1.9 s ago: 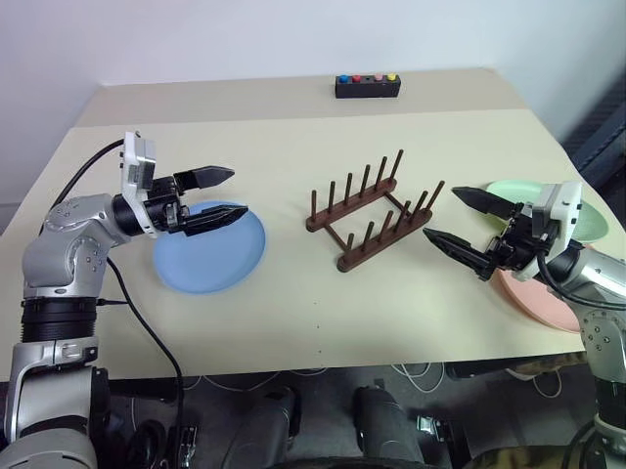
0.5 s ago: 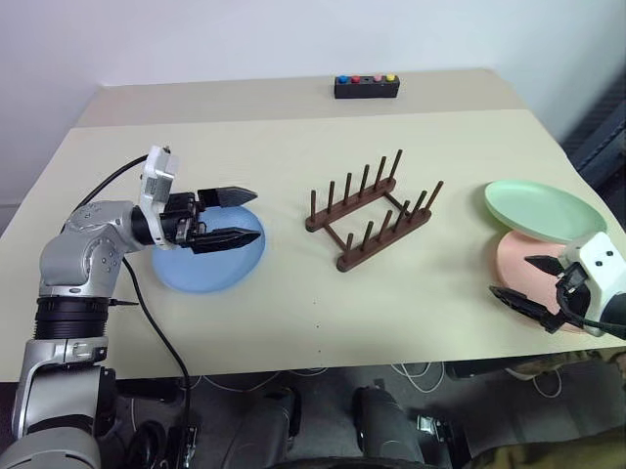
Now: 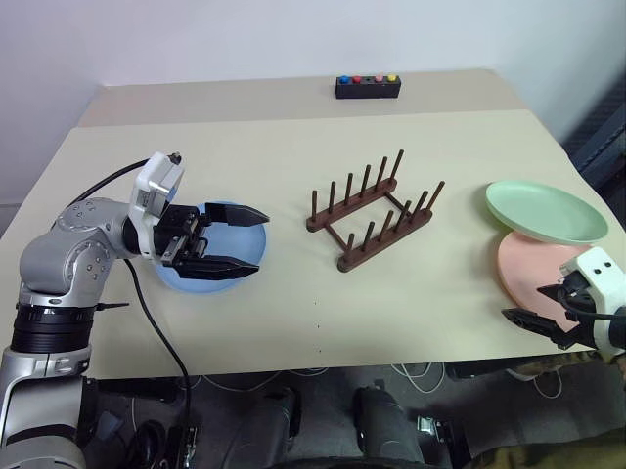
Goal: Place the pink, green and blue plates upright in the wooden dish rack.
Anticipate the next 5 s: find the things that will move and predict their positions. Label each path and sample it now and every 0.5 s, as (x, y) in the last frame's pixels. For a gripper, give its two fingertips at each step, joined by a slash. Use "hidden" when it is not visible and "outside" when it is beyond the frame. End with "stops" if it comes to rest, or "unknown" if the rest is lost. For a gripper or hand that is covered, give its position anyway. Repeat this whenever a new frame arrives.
pink plate: (560, 279) (561, 279) (548, 277) (523, 275) (529, 280) (542, 283) (545, 279) (545, 279) (545, 279) (547, 282) (549, 283)
green plate: (547, 212) (547, 212) (547, 213) (539, 215) (538, 209) (538, 200) (538, 194) (538, 193) (538, 193) (541, 195) (544, 196)
blue plate: (209, 247) (209, 247) (216, 245) (216, 245) (216, 245) (216, 245) (216, 245) (216, 245) (216, 245) (219, 244) (222, 244)
wooden dish rack: (372, 213) (372, 213) (379, 214) (379, 214) (379, 214) (379, 214) (379, 214) (379, 214) (379, 214) (382, 215) (387, 213)
left gripper: (270, 219)/(259, 268) (277, 215)/(271, 267) (280, 212)/(275, 264) (277, 210)/(275, 259) (277, 206)/(274, 255) (277, 202)/(274, 251) (277, 202)/(274, 251) (296, 217)/(297, 264) (323, 241)/(344, 277) (338, 250)/(359, 284) (356, 255)/(367, 268)
right gripper: (536, 289)/(501, 311) (528, 305)/(515, 315) (529, 289)/(517, 296) (526, 275)/(509, 284) (527, 292)/(515, 301) (525, 311)/(519, 319) (542, 300)/(521, 329) (488, 253)/(460, 287) (474, 236)/(442, 267) (480, 241)/(446, 271) (487, 241)/(452, 270)

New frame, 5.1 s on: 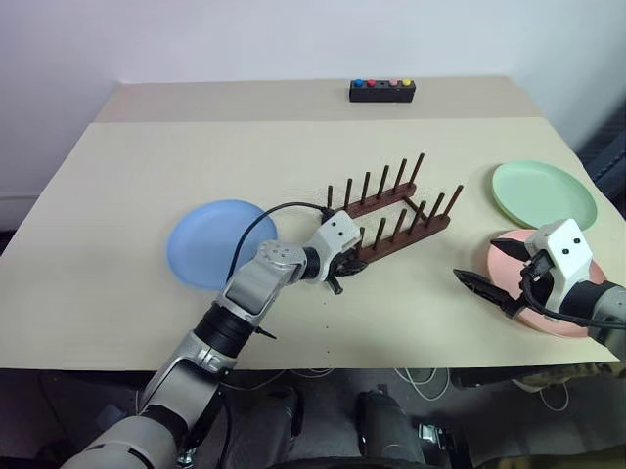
pink plate: (550, 283) (554, 286) (555, 287) (554, 286) (548, 282) (548, 282) (548, 282) (543, 278) stops
green plate: (545, 196) (549, 198) (550, 199) (549, 198) (542, 195) (542, 195) (542, 195) (535, 192) (534, 192) stops
wooden dish rack: (388, 213) (383, 210) (401, 218) (406, 219) (401, 218) (401, 218) (401, 218) (394, 195) (388, 183) (385, 179) (384, 177)
left gripper: (360, 256)/(368, 264) (346, 251)/(351, 257) (353, 250)/(359, 262) (357, 238)/(367, 276) (322, 221)/(332, 249) (355, 278)/(360, 282) (363, 262)/(368, 268) (363, 236)/(367, 240) (349, 218)/(352, 223) stops
right gripper: (489, 240)/(453, 270) (491, 234)/(454, 263) (490, 236)/(453, 266) (491, 235)/(454, 266) (481, 231)/(447, 261) (446, 270)/(441, 274) (441, 259)/(436, 263) (429, 230)/(424, 234) (428, 220)/(423, 224) (428, 216)/(424, 220) (430, 214)/(425, 218)

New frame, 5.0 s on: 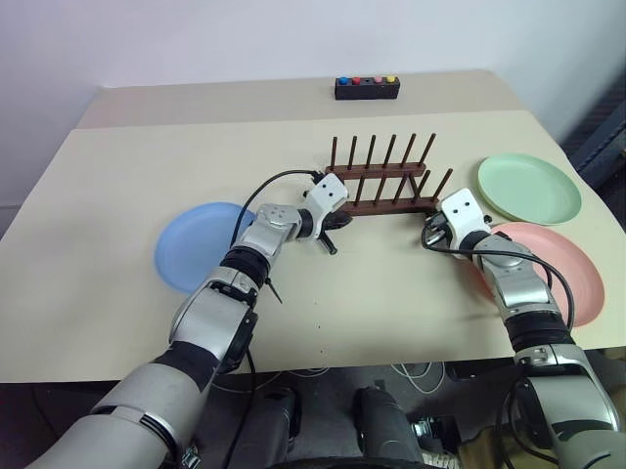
pink plate: (540, 276) (540, 276) (543, 278) (549, 279) (538, 274) (552, 141) (516, 65) (477, 89) (460, 110) (445, 142) (444, 142)
left gripper: (349, 215)/(353, 219) (341, 191)/(354, 220) (319, 200)/(311, 242) (317, 194)/(312, 244) (316, 197)/(314, 246) (320, 187)/(322, 235) (318, 180)/(324, 227) (311, 182)/(319, 229) stops
right gripper: (430, 214)/(425, 218) (477, 188)/(448, 203) (525, 278)/(486, 301) (524, 299)/(497, 314) (524, 281)/(511, 288) (561, 138)/(550, 143) (553, 46)/(545, 47) (518, 68)/(510, 69) (498, 91)/(489, 92) (480, 119)/(471, 120) (502, 95)/(489, 95)

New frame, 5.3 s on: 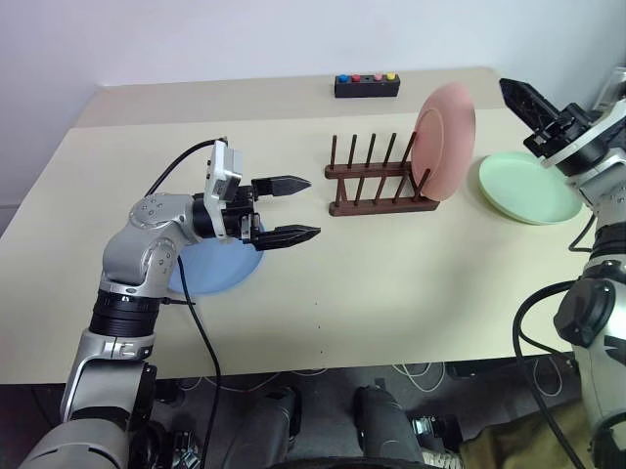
green plate: (530, 188) (529, 187) (526, 186) (533, 189) (541, 197) (583, 145) (586, 60) (497, 38) (436, 57) (417, 89) (417, 99)
left gripper: (311, 184)/(321, 230) (315, 182)/(324, 227) (319, 182)/(327, 230) (332, 195)/(342, 246) (340, 202)/(352, 254) (340, 195)/(354, 245) (331, 184)/(348, 230) (321, 177)/(339, 221) (314, 174)/(333, 216) stops
right gripper: (515, 81)/(500, 79) (548, 137)/(519, 143) (527, 190)/(488, 208) (510, 208)/(486, 221) (503, 211)/(492, 216) (564, 136)/(557, 139) outside (512, 0)/(503, 0) (475, 28)/(466, 28) (446, 62)/(437, 62) (440, 75)/(432, 75)

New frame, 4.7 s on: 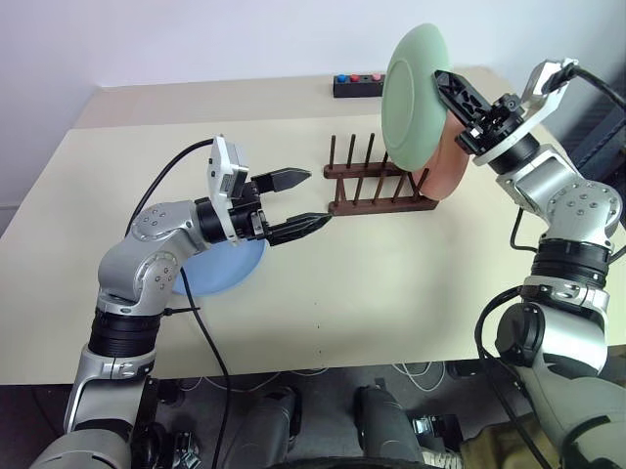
green plate: (417, 98) (417, 101) (412, 92) (404, 121) (399, 144) (401, 134) (399, 138) (395, 145) stops
left gripper: (312, 173)/(332, 215) (312, 173)/(332, 215) (312, 173)/(332, 215) (312, 173)/(332, 215) (312, 173)/(332, 215) (314, 173)/(334, 216) (315, 173)/(335, 216) (315, 173)/(335, 216) (317, 169)/(336, 213) (287, 165)/(308, 203) (225, 197)/(236, 219)
right gripper: (442, 71)/(434, 71) (438, 78)/(430, 78) (439, 64)/(430, 64) (429, 95)/(420, 95) (416, 107)/(407, 107) (425, 90)/(400, 93) (423, 101)/(390, 115) (418, 121)/(380, 149) (424, 98)/(389, 128) (431, 86)/(418, 120) (403, 146)/(393, 190)

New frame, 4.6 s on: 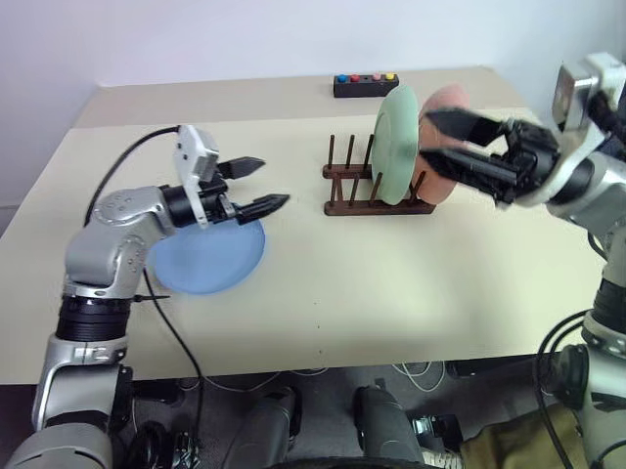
blue plate: (208, 248) (208, 248) (208, 248) (208, 248) (219, 247) (234, 236) (248, 197) (276, 155) (312, 121) (313, 112) (323, 100)
left gripper: (265, 162)/(290, 196) (216, 206)/(222, 225) (176, 239)/(168, 247) (183, 245)/(166, 251) (187, 249)/(176, 253) (192, 238)/(188, 241) (204, 207)/(201, 210) (228, 175)/(224, 179) (258, 149)/(254, 153) (263, 150)/(261, 156) (269, 140)/(268, 146)
right gripper: (425, 114)/(419, 151) (398, 154)/(387, 200) (376, 186)/(362, 237) (377, 183)/(360, 233) (378, 182)/(361, 232) (379, 179)/(362, 229) (358, 165)/(346, 226) (332, 165)/(332, 224) (311, 178)/(326, 224) (309, 153)/(321, 202) (315, 182)/(322, 190)

